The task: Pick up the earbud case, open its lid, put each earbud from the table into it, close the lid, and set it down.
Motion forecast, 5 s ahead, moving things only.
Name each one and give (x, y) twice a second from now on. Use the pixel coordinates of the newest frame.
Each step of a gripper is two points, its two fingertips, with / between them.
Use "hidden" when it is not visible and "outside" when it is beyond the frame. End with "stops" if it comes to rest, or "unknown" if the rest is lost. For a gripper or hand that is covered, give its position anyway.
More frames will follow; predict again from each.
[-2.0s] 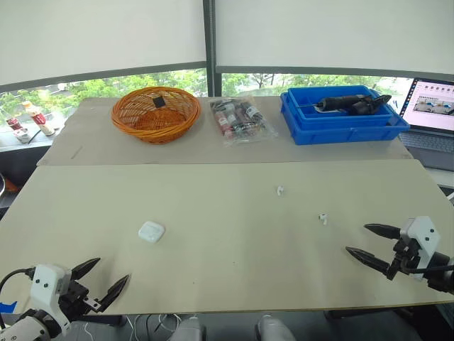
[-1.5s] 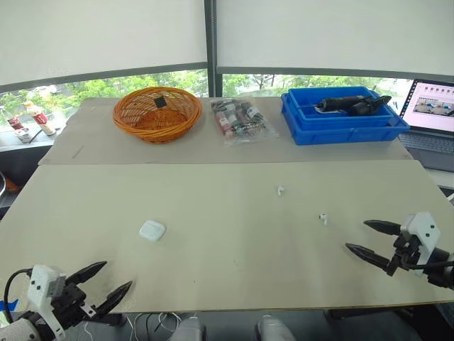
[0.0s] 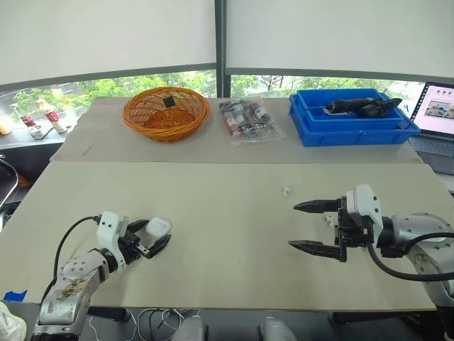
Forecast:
white earbud case: (158, 228) (184, 228) (210, 229) (232, 226) (232, 226) (232, 225) (233, 225) (233, 225) (236, 225) (241, 226) (250, 232)
left gripper: (149, 221)/(171, 234) (177, 219)/(195, 237) (206, 217)/(219, 240) (228, 212)/(238, 240) (230, 212)/(238, 241) (229, 211)/(237, 240) (230, 211)/(239, 239) (231, 212)/(239, 241) (228, 214)/(236, 246) (226, 218)/(235, 253) (239, 219)/(247, 252)
right gripper: (293, 207)/(288, 242) (278, 212)/(272, 242) (263, 216)/(255, 241) (246, 227)/(236, 243) (244, 228)/(234, 240) (243, 228)/(233, 239) (246, 233)/(238, 242) (244, 229)/(235, 241) (244, 225)/(234, 237) (249, 225)/(240, 237) (255, 226)/(253, 241)

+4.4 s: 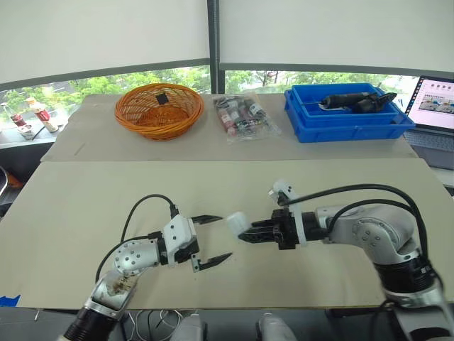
white earbud case: (239, 224) (248, 231) (252, 234) (253, 233) (254, 234) (246, 228) (228, 212) (217, 209) (216, 209) (218, 211) (221, 211)
left gripper: (223, 218)/(233, 253) (237, 219)/(245, 252) (245, 224)/(253, 245) (247, 227)/(256, 240) (247, 230)/(257, 243) (239, 228)/(250, 239) (221, 215)/(233, 222) (211, 212)/(223, 218) (210, 213)/(223, 219) (213, 215)/(225, 221) (214, 215)/(227, 221)
right gripper: (248, 225)/(238, 237) (254, 226)/(250, 240) (257, 227)/(255, 242) (259, 220)/(261, 244) (258, 207)/(261, 239) (268, 199)/(265, 230) (326, 221)/(314, 246) (382, 245)/(358, 263) (354, 216)/(327, 231) (296, 178)/(274, 188) (283, 181)/(272, 186)

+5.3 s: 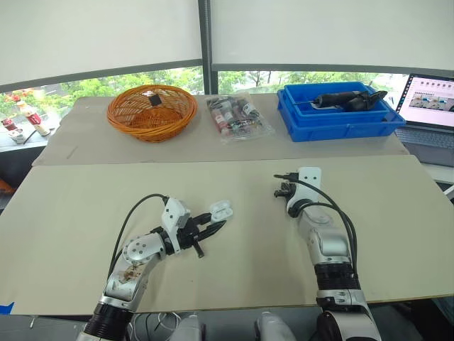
white earbud case: (221, 211) (220, 218) (218, 229) (218, 231) (218, 231) (222, 231) (223, 229) (224, 227) (226, 225) (226, 229) (226, 234)
white earbud: hidden (290, 222) (324, 255) (327, 260) (329, 261) (329, 261) (326, 260) (323, 251) (319, 261) (339, 271) (339, 271)
left gripper: (215, 215)/(227, 221) (213, 222)/(225, 228) (211, 232)/(224, 239) (211, 234)/(223, 241) (211, 234)/(223, 241) (214, 234)/(227, 241) (216, 233)/(228, 239) (217, 231)/(229, 238) (219, 228)/(231, 235) (218, 232)/(231, 239) (219, 237)/(232, 244)
right gripper: (285, 183)/(281, 187) (288, 213)/(285, 220) (317, 252)/(319, 261) (318, 253)/(325, 272) (321, 241)/(331, 267) (318, 243)/(329, 269) (322, 255)/(325, 266) (318, 249)/(321, 257) (314, 257)/(314, 266) (334, 266)/(336, 278) (335, 264)/(339, 281)

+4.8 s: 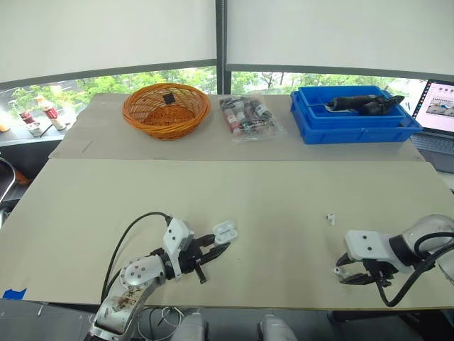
white earbud case: (225, 233) (228, 235) (229, 236) (229, 236) (230, 233) (231, 229) (232, 224) (234, 210) (237, 185) stops
white earbud: (340, 271) (339, 271) (338, 271) (338, 271) (332, 266) (319, 255) (306, 244) (275, 217) (231, 178) (232, 185) (231, 188)
left gripper: (218, 237)/(231, 243) (220, 238)/(233, 245) (222, 239)/(235, 246) (222, 239)/(235, 246) (223, 237)/(236, 243) (224, 232)/(237, 238) (225, 228)/(238, 234) (228, 214)/(241, 219) (233, 190)/(247, 194) (232, 189)/(245, 194) (231, 191)/(244, 196)
right gripper: (336, 266)/(340, 282) (335, 263)/(338, 279) (335, 260)/(336, 277) (334, 261)/(335, 277) (328, 258)/(329, 272) (315, 248)/(315, 260) (302, 238)/(302, 248) (274, 211)/(271, 218) (233, 169)/(227, 173) (236, 176)/(228, 180) (236, 180)/(224, 186)

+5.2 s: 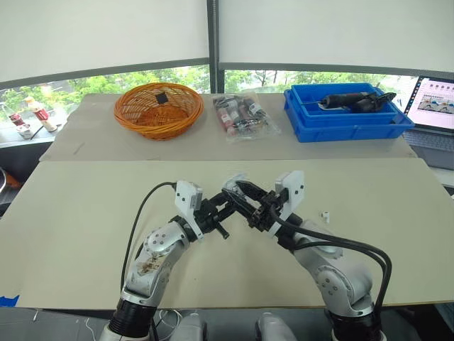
white earbud case: (236, 186) (234, 187) (231, 189) (232, 191) (233, 192) (232, 196) (231, 201) (230, 205) (228, 207) stops
white earbud: (231, 189) (231, 191) (228, 193) (229, 195) (230, 197) (229, 201) (228, 206) (227, 210) (225, 213) stops
white earbud: (326, 218) hidden (326, 218) (326, 218) (326, 218) (330, 233) (335, 252) (340, 262) (345, 265) stops
left gripper: (231, 191)/(243, 196) (229, 192)/(243, 195) (226, 194)/(240, 198) (227, 196)/(240, 199) (228, 197)/(242, 201) (227, 201)/(241, 205) (226, 205)/(240, 210) (225, 209)/(238, 213) (223, 212)/(236, 216) stops
right gripper: (236, 182)/(222, 189) (285, 187)/(267, 204) (389, 247)/(357, 257) (361, 229)/(331, 239) (340, 216)/(317, 218) (334, 228)/(321, 232) (332, 247)/(329, 255) (334, 255)/(337, 268) (338, 256)/(345, 274) (342, 254)/(349, 276) (341, 257)/(346, 274)

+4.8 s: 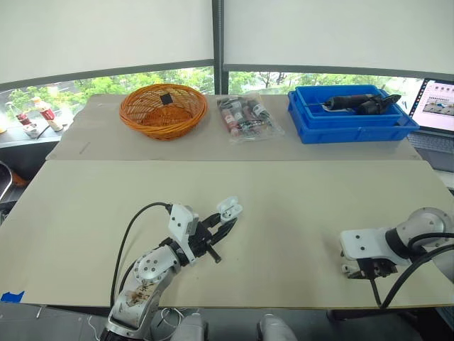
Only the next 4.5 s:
white earbud case: (230, 210) (230, 210) (233, 206) (241, 196) (248, 188) (250, 195) (260, 212) (271, 228) (268, 230) (261, 228)
white earbud: (227, 215) (227, 215) (230, 210) (237, 200) (243, 193) (245, 199) (255, 215) (265, 231) hidden hidden
white earbud: (348, 269) (345, 266) (310, 229) (278, 200) (253, 178) (255, 191) (267, 211) (278, 230) hidden hidden
left gripper: (224, 214)/(238, 218) (224, 214)/(238, 218) (227, 210)/(240, 215) (234, 200)/(248, 205) (241, 193)/(255, 198) (244, 199)/(258, 205) (254, 212)/(267, 222) (263, 226)/(276, 240) (261, 227)/(272, 240) (256, 225)/(266, 235)
right gripper: (341, 255)/(348, 277) (341, 261)/(343, 271) (309, 223)/(307, 233) (278, 193)/(274, 202) (254, 172)/(248, 180) (258, 181)/(252, 189) (273, 185)/(269, 191) (288, 189)/(285, 193) (291, 206)/(289, 208) (292, 225)/(290, 228)

